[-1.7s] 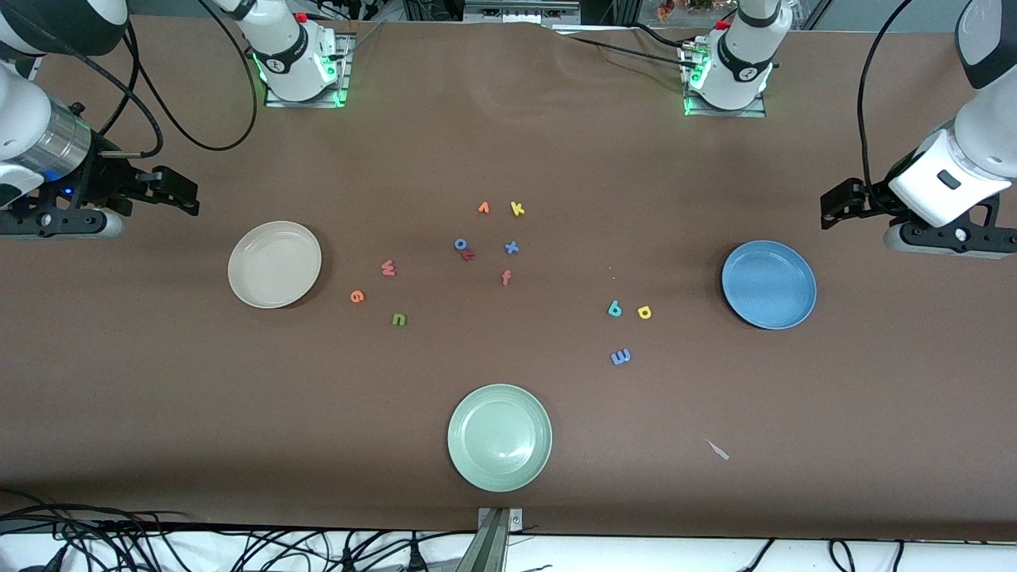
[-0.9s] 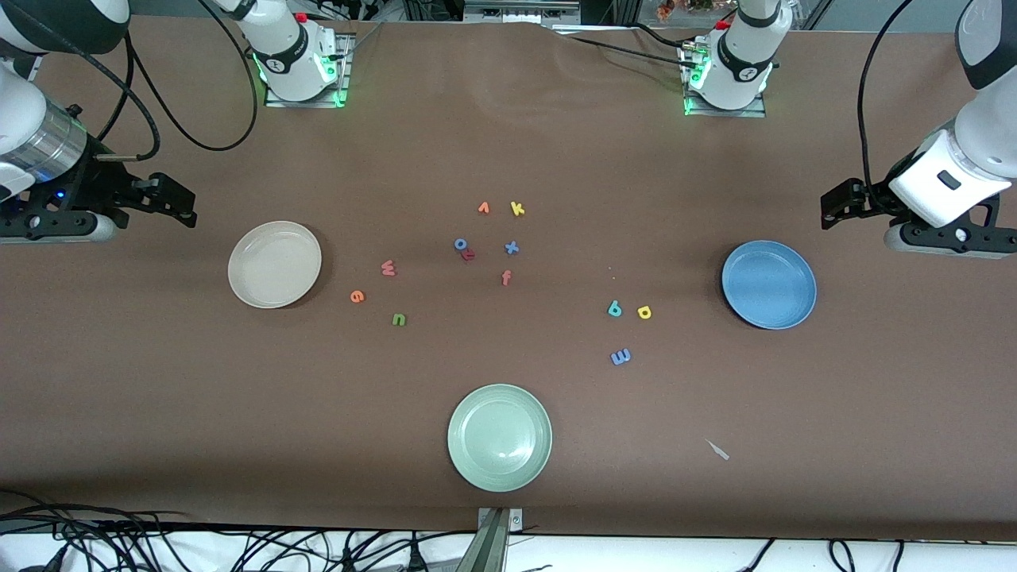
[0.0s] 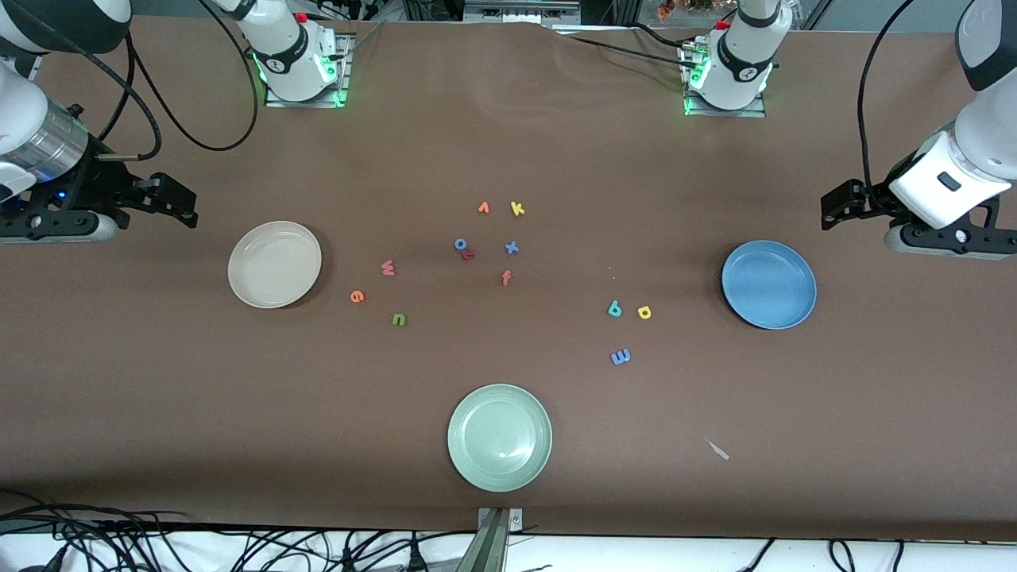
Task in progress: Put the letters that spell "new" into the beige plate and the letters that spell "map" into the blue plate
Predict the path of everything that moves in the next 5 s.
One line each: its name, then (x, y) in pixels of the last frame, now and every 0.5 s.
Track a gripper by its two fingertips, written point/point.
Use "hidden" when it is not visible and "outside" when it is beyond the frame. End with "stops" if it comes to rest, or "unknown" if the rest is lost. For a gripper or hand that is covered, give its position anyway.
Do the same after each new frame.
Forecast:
robot's left gripper: (825, 223)/(888, 229) (781, 235)/(840, 244) (720, 277)/(772, 292) (657, 333)/(698, 362) (595, 342)/(627, 374) (603, 344)/(630, 378) (605, 343)/(627, 371) (612, 350)/(626, 367) (617, 354)/(625, 363) (685, 323)/(693, 332) (759, 277)/(768, 284)
robot's right gripper: (131, 224)/(192, 222) (128, 224)/(190, 222) (145, 221)/(205, 217) (218, 236)/(275, 228) (317, 274)/(363, 266) (334, 280)/(376, 271) (338, 288)/(376, 278) (327, 300)/(364, 290) (330, 306)/(366, 297) (333, 304)/(367, 294) (341, 301)/(368, 293)

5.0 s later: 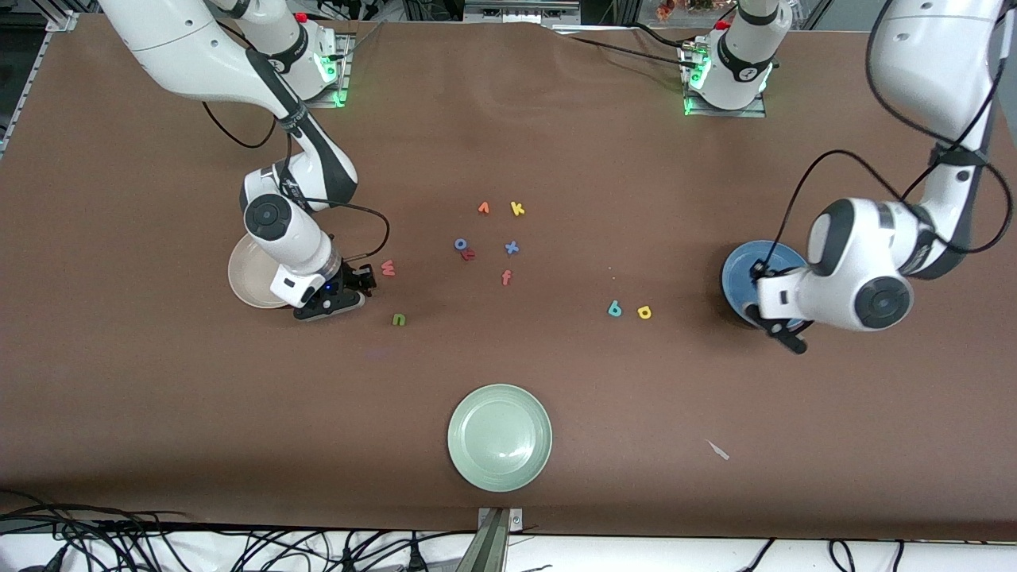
robot's left gripper: (755, 280)/(765, 288) (779, 262)/(790, 268) (772, 260)/(805, 280) (731, 280)/(773, 297) (655, 292)/(698, 299) (635, 310)/(671, 311) (625, 310)/(655, 309) (637, 314)/(649, 314) (661, 314)/(673, 314) (746, 295)/(759, 297) (747, 287)/(769, 288)
robot's right gripper: (340, 301)/(368, 293) (347, 298)/(368, 292) (352, 297)/(364, 294) (338, 291)/(350, 287) (284, 265)/(296, 260) (299, 256)/(326, 249) (371, 253)/(398, 248) (382, 261)/(408, 256) (376, 269)/(402, 264) (381, 270)/(402, 266) (378, 275)/(389, 272)

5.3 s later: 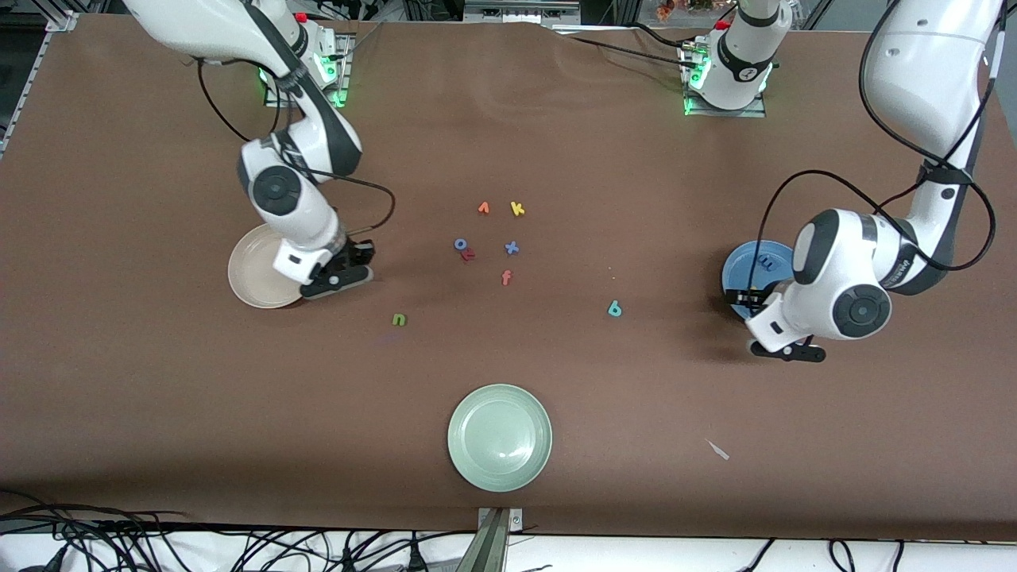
teal letter p: (615, 308) (615, 308) hidden hidden hidden hidden hidden hidden (769, 284) stops
robot's left gripper: (734, 296)/(773, 300) (634, 287)/(678, 297) (599, 307)/(636, 316) (603, 311)/(634, 318) (607, 311)/(623, 315) (618, 315)/(630, 318) (700, 306)/(713, 308) (762, 287)/(775, 288) (762, 287)/(795, 289) (757, 296)/(810, 303) (812, 255)/(877, 259)
robot's right gripper: (350, 274)/(362, 271) (269, 258)/(281, 253) (296, 254)/(327, 245) (361, 293)/(392, 286) (390, 318)/(419, 316) (391, 319)/(415, 318) (395, 319)/(408, 319) (366, 308)/(378, 306) (279, 253)/(291, 249) (258, 255)/(269, 251) (249, 265)/(262, 259)

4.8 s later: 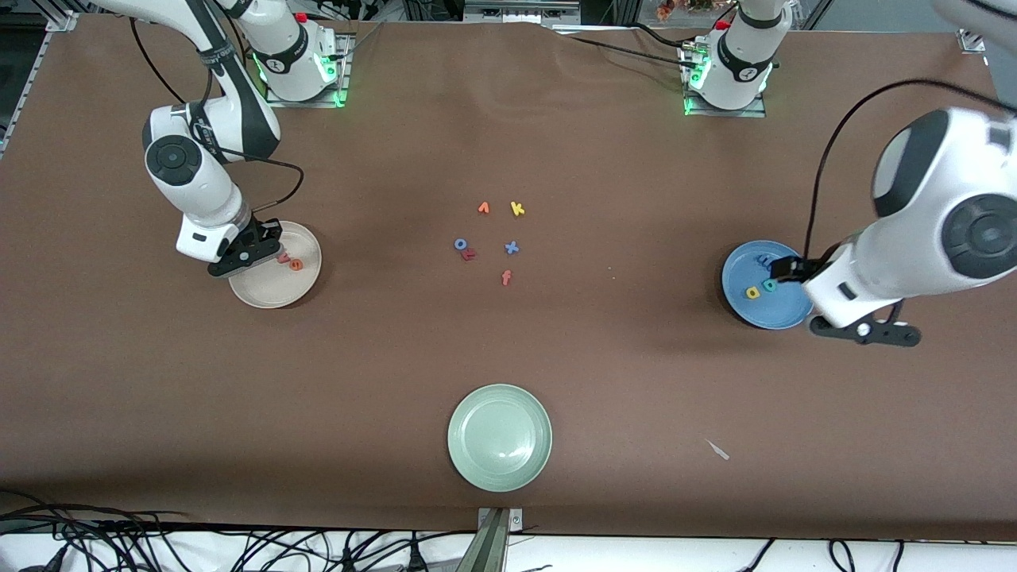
robot's left gripper: (782, 275)/(841, 281) (826, 241)/(894, 242) (824, 248)/(882, 249) (824, 227)/(885, 231) (822, 220)/(883, 223) (822, 217)/(883, 221) (824, 205)/(885, 209) stops
robot's right gripper: (255, 260)/(266, 255) (242, 268)/(265, 258) (229, 265)/(263, 253) (237, 247)/(274, 235) (197, 193)/(241, 180) (140, 178)/(192, 164) (132, 185)/(188, 170) (126, 185)/(186, 169) (109, 185)/(170, 171) stops

